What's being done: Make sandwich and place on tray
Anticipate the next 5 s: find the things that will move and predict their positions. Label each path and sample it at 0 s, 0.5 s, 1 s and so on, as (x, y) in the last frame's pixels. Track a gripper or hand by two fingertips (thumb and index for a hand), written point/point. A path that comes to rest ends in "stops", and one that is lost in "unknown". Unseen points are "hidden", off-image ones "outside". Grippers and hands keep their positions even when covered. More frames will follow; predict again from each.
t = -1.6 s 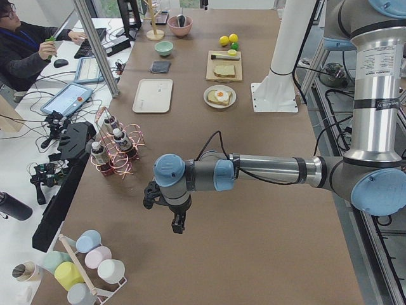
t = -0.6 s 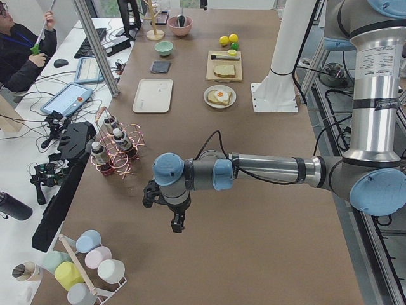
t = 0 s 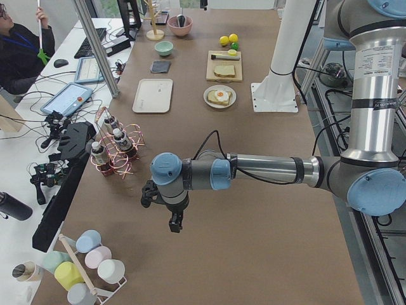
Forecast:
reacher tool with green handle: (41, 29) (36, 20) (32, 11) (30, 6) (34, 8) (38, 10) (39, 18) (39, 26) (29, 32) stops
hand on the right: (37, 14)/(39, 8) (36, 15)/(38, 9) (34, 15)/(36, 11) (32, 16)/(35, 12) (33, 17)/(35, 14) (33, 18)/(35, 15) (31, 21)/(31, 17) (29, 24)/(28, 19) (29, 26)/(25, 22) stops
robot's left gripper: (179, 227)/(185, 204) (179, 227)/(185, 204) (180, 228)/(186, 205) (180, 225)/(183, 202) (178, 222)/(180, 199) (168, 207)/(174, 184) (157, 165)/(165, 146) (171, 129)/(176, 113) (197, 111)/(199, 96) (207, 108)/(209, 95) (207, 108)/(209, 95)
robot's right gripper: (206, 11)/(203, 6) (206, 11)/(203, 6) (204, 10)/(201, 5) (204, 8)/(203, 2) (205, 8)/(203, 2) (202, 6)/(200, 0) (196, 4)/outside (196, 18)/(194, 14) (203, 37)/(201, 32) (211, 48)/(211, 44) (218, 61)/(219, 56)

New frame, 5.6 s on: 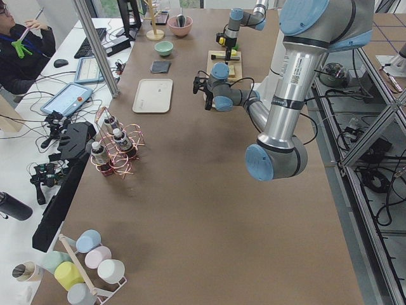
robot's right gripper: (227, 66)/(226, 62) (228, 67)/(228, 64) (230, 68)/(230, 65) (231, 69)/(231, 67) (231, 67)/(231, 67) (228, 61)/(228, 60) (224, 65)/(224, 65) (226, 75)/(226, 75) (228, 83)/(228, 82) (228, 86)/(228, 86) (227, 88)/(227, 87)

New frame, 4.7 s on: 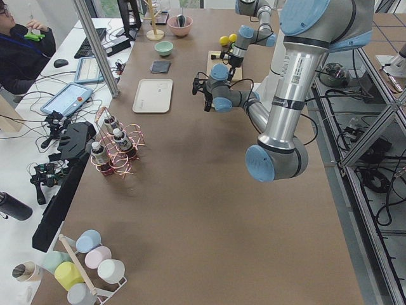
reacher tool with green handle: (32, 34) (28, 30) (24, 26) (27, 27) (30, 29) (32, 31) (34, 31) (35, 31) (36, 30) (36, 27) (36, 26)
robot's left gripper: (206, 110)/(208, 96) (206, 110)/(208, 96) (206, 110)/(208, 97) (207, 110)/(209, 97) (207, 110)/(209, 96) (207, 110)/(209, 97) (208, 111)/(210, 97) (215, 115)/(216, 103) (219, 112)/(220, 106) stops
robot's right gripper: (228, 87)/(228, 87) (227, 88)/(227, 88) (226, 87)/(226, 85) (214, 74)/(217, 70) (200, 51)/(200, 45) (197, 21)/(195, 15) (208, 4)/outside outside stops

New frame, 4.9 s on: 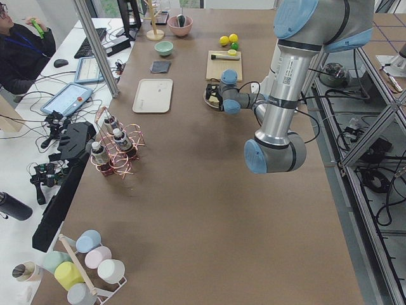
plain bread slice: (219, 95) (220, 94) (218, 92) (196, 91) (172, 91) (152, 89) stops
round white plate: (219, 97) (220, 96) (220, 95) (197, 94) (174, 92) (154, 90) stops
bread slice with fried egg: (219, 97) (220, 96) (219, 95) (197, 94) (173, 93) (153, 91) stops
robot's left gripper: (220, 111)/(221, 105) (220, 110)/(221, 107) (217, 107)/(217, 107) (199, 103)/(199, 103) (171, 103)/(171, 102) (149, 101)/(149, 101) (149, 98)/(149, 98) (149, 99)/(150, 92) (152, 101)/(153, 88) (173, 109)/(175, 95) (181, 148)/(186, 132)

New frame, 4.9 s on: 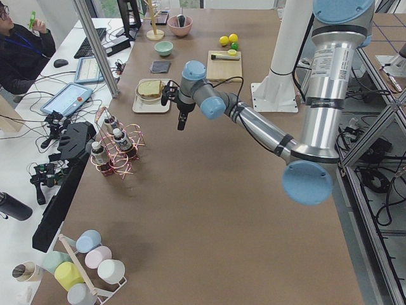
reacher tool with green handle: (33, 22) (37, 28) (39, 31) (38, 30) (36, 30) (35, 29) (34, 29) (33, 28) stops
hand on the left: outside outside outside outside outside outside (26, 47)/(31, 50) (31, 49)/(36, 52) (36, 50)/(40, 53) (40, 52)/(44, 54) (39, 53)/(44, 55)
hand on the right: (33, 27)/(30, 22) (34, 26)/(31, 22) (34, 25)/(31, 21) (35, 25)/(32, 20) (35, 24)/(32, 20) (34, 24)/(31, 19) (34, 24)/(31, 19) (34, 31)/(31, 27) (34, 38)/(31, 35) (34, 44)/(31, 42) (34, 46)/(31, 46)
robot's left gripper: (180, 135)/(184, 120) (186, 193)/(194, 174) (204, 238)/(210, 215) (214, 246)/(218, 221) (218, 249)/(221, 224) (219, 251)/(223, 225) (220, 251)/(223, 226) (220, 251)/(223, 226) (220, 251)/(223, 226) (221, 253)/(224, 227) (220, 246)/(223, 221)

